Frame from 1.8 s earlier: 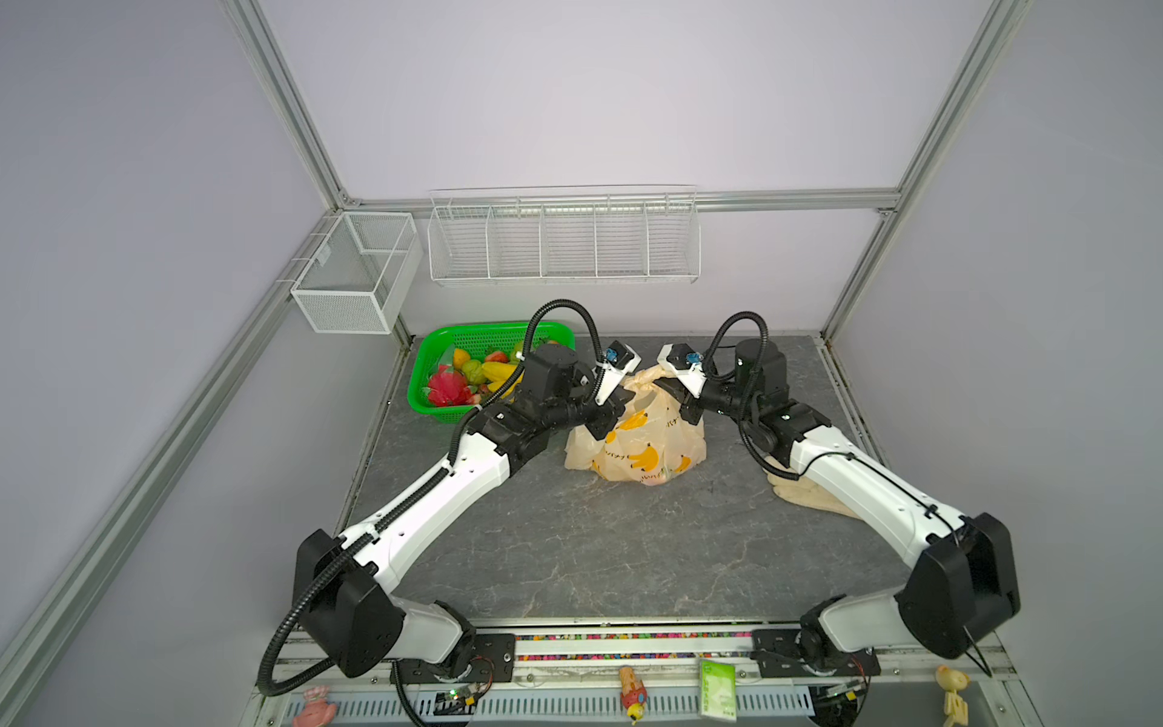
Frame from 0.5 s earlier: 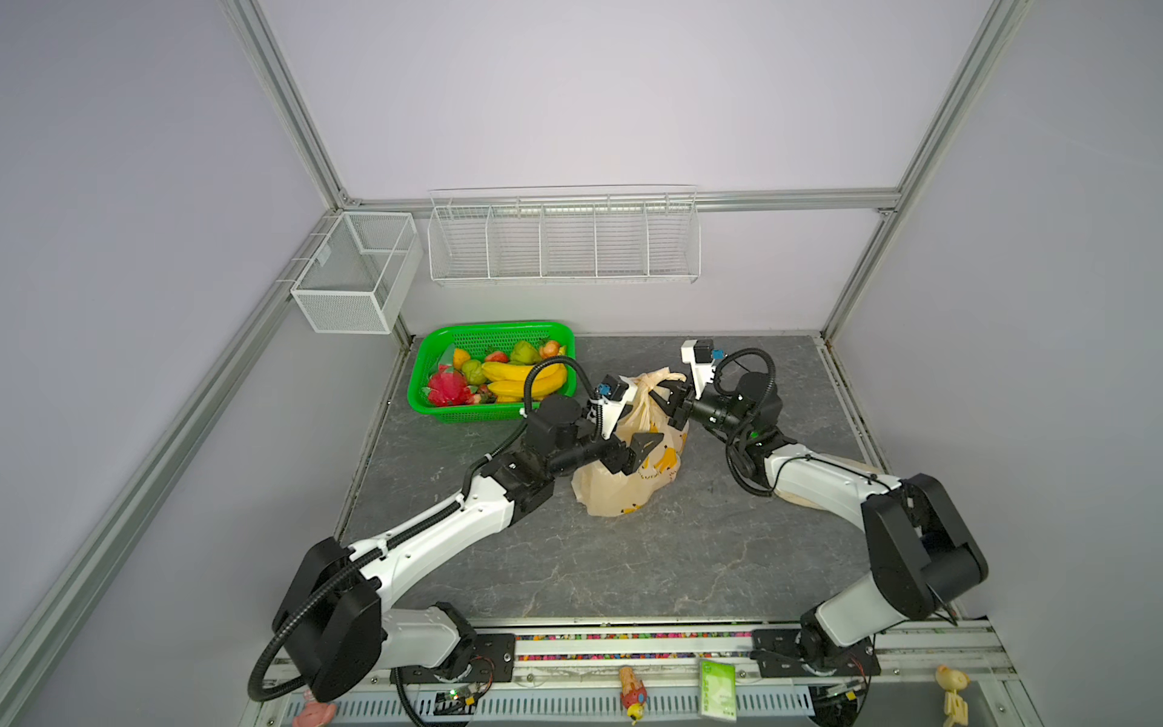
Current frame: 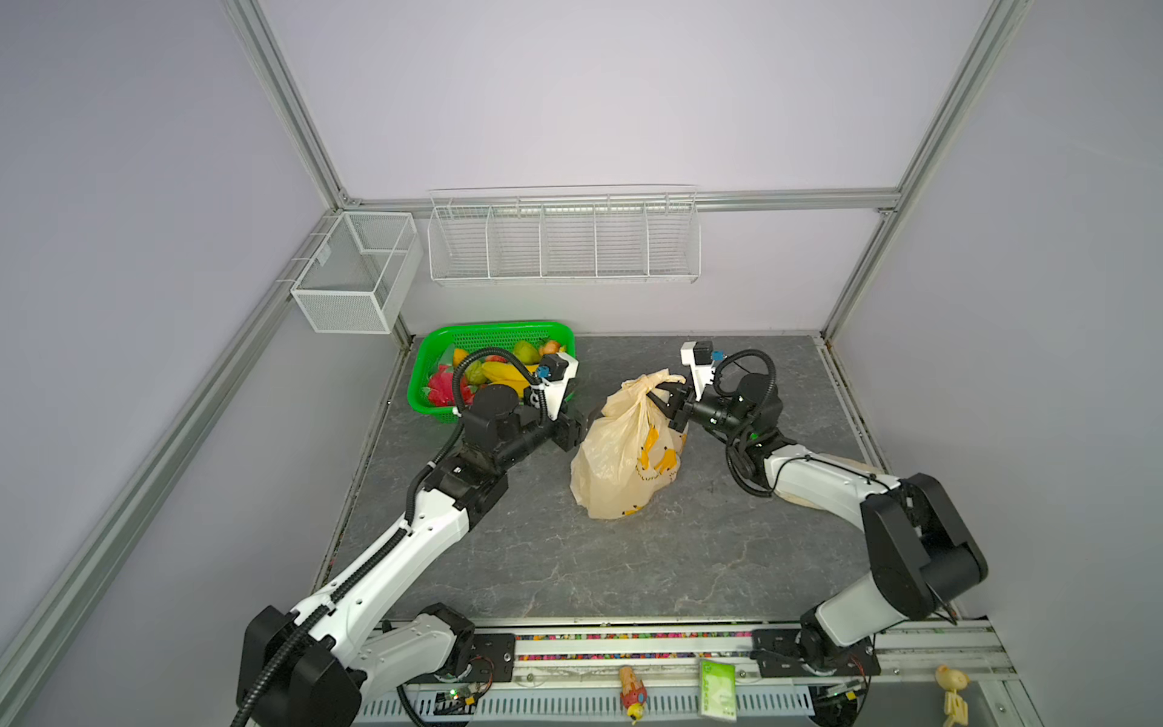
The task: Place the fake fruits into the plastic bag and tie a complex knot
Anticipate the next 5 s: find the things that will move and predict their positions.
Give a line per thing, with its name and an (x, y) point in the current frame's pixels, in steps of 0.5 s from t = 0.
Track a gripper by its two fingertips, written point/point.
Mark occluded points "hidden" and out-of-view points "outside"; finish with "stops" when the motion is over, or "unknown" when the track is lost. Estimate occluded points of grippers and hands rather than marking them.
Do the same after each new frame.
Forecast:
robot's left gripper: (580, 382)/(604, 400) (620, 409)/(628, 418) (623, 406)/(636, 419) (595, 386)/(616, 407) (596, 379)/(607, 387) (611, 391)/(620, 398) (615, 389)/(619, 392) (612, 389)/(613, 390) (603, 383)/(604, 383) stops
robot's right gripper: (639, 384)/(640, 383) (633, 383)/(634, 382) (629, 383)/(629, 382) (626, 385)/(627, 384) (625, 386)/(625, 385) (623, 385)/(624, 384) (623, 386)/(623, 385) (622, 386)/(622, 385) (622, 389)/(627, 380) (649, 403)/(664, 383) (644, 402)/(655, 386)

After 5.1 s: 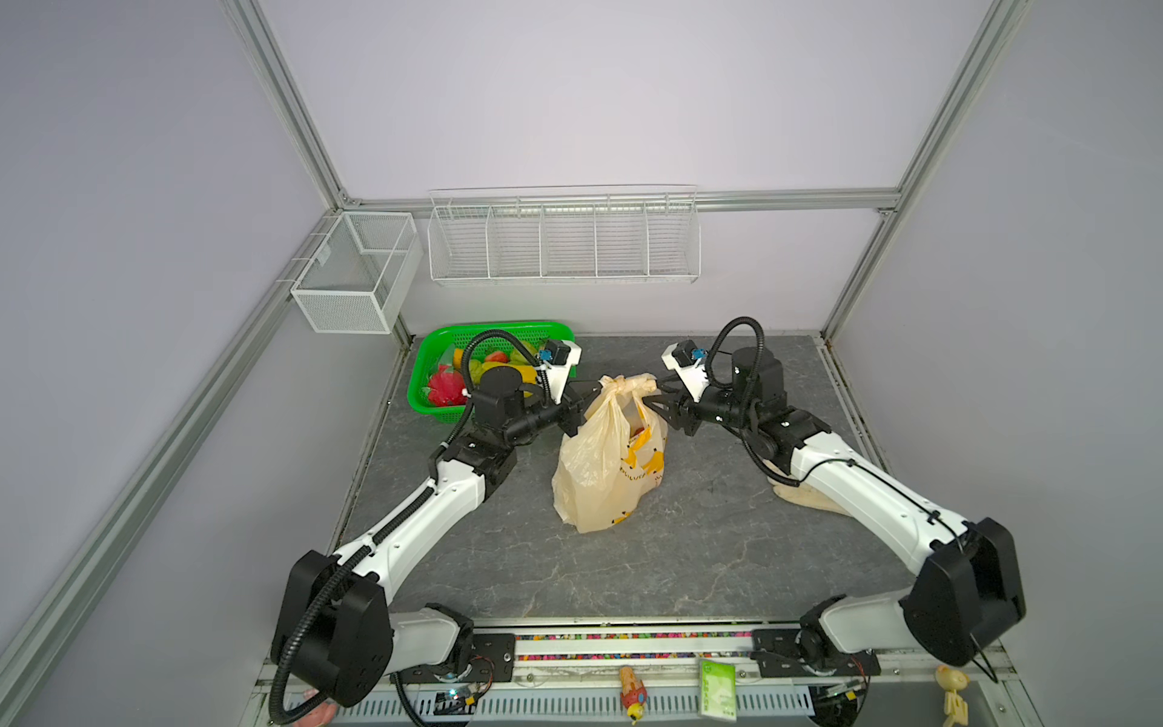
robot's left gripper: (602, 384)/(603, 385) (603, 384)/(604, 385) (597, 383)/(598, 384) (578, 387)/(579, 388) (548, 415)/(550, 415) (545, 420)/(547, 420) (544, 428)/(545, 428) (534, 424)/(549, 425) (474, 404)/(517, 401) (415, 446)/(465, 428) (428, 454)/(474, 441)
robot's right gripper: (643, 400)/(654, 384) (645, 391)/(649, 385) (662, 393)/(663, 392) (678, 408)/(680, 406) (697, 444)/(699, 444) (707, 446)/(708, 445) (709, 451)/(710, 450) (710, 453)/(726, 449) (744, 407)/(792, 400) (767, 439)/(811, 441) (766, 435)/(808, 437)

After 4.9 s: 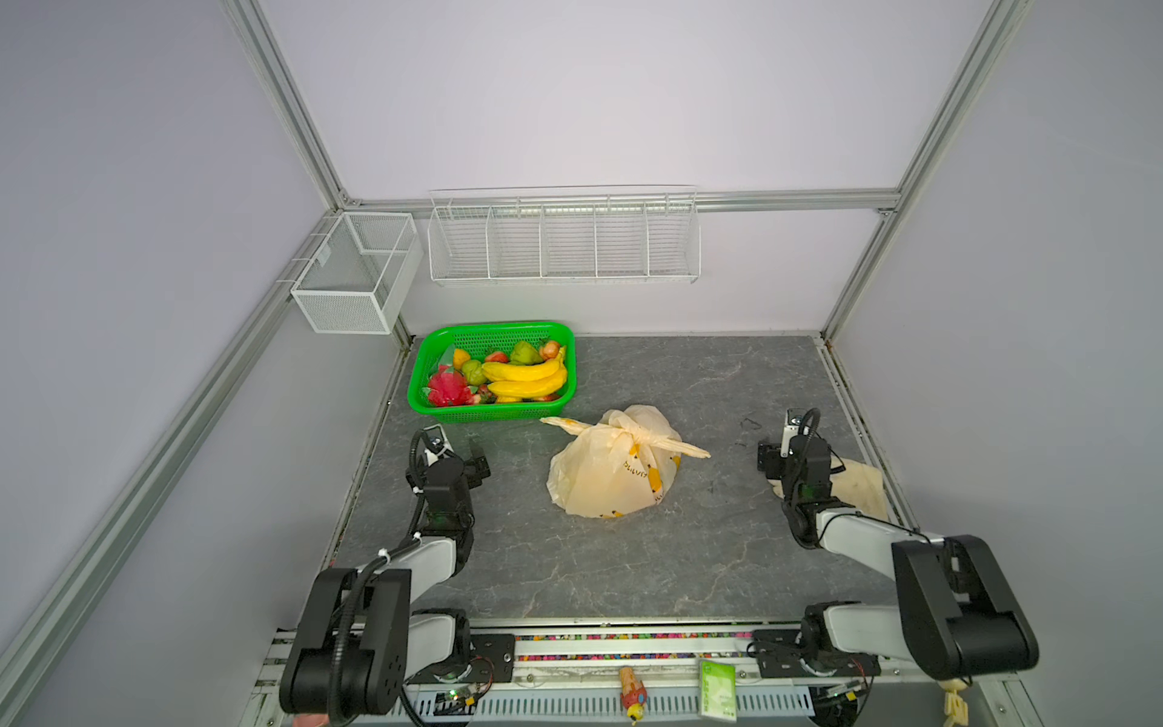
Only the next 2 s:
robot's left gripper: (423, 457)/(470, 443) (439, 434)/(484, 425) stops

